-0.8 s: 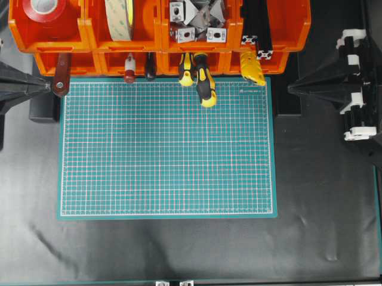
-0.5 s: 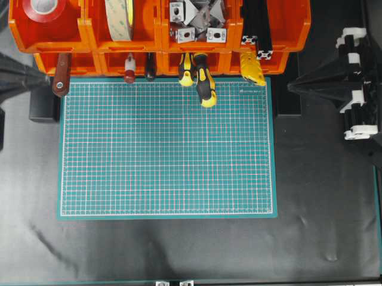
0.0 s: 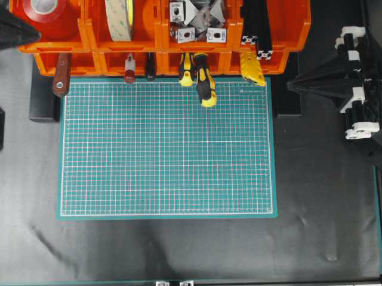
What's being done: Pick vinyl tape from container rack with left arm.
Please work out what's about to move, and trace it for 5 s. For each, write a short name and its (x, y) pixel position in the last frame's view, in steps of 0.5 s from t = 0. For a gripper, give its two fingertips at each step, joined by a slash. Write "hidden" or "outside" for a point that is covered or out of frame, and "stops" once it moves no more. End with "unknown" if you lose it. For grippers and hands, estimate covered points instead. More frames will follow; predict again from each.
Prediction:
red vinyl tape roll: (44, 6) (44, 6) (44, 6) (45, 7) (47, 8) (59, 24) (75, 48) (94, 76) (123, 115) (151, 153) (155, 159)
robot's left gripper: (42, 32)/(42, 38) (45, 20)/(45, 26) outside/(48, 36) outside/(54, 48) outside/(58, 47) (58, 12)/(58, 31) outside/(53, 14) (115, 125)/(111, 142) (157, 169)/(154, 182) (159, 166)/(157, 178) (161, 161)/(157, 182)
robot's right gripper: (294, 86)/(293, 79) (298, 84)/(297, 77) (300, 90)/(299, 83) (302, 96)/(301, 89) (302, 96)/(301, 89) (302, 96)/(301, 89) (301, 96)/(300, 89) (302, 96)/(301, 89) (307, 94)/(306, 87) stops

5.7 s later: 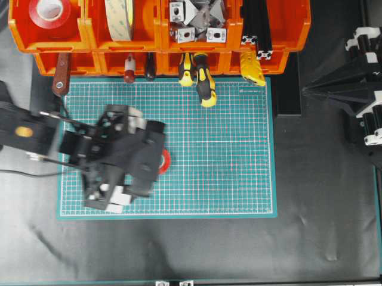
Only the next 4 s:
robot's left gripper: (153, 148)/(144, 191) (83, 131)/(71, 178) (20, 106)/(3, 155) (27, 110)/(10, 158) (35, 112)/(18, 159) (17, 108)/outside (12, 105)/outside (14, 103)/outside (25, 110)/(9, 155)
robot's right gripper: (313, 91)/(312, 84) (318, 90)/(316, 82) (319, 92)/(318, 85) (318, 93)/(317, 86) (315, 99)/(314, 92) (314, 101)/(313, 94) (316, 106)/(315, 99) (316, 120)/(314, 113) (316, 120)/(314, 113)

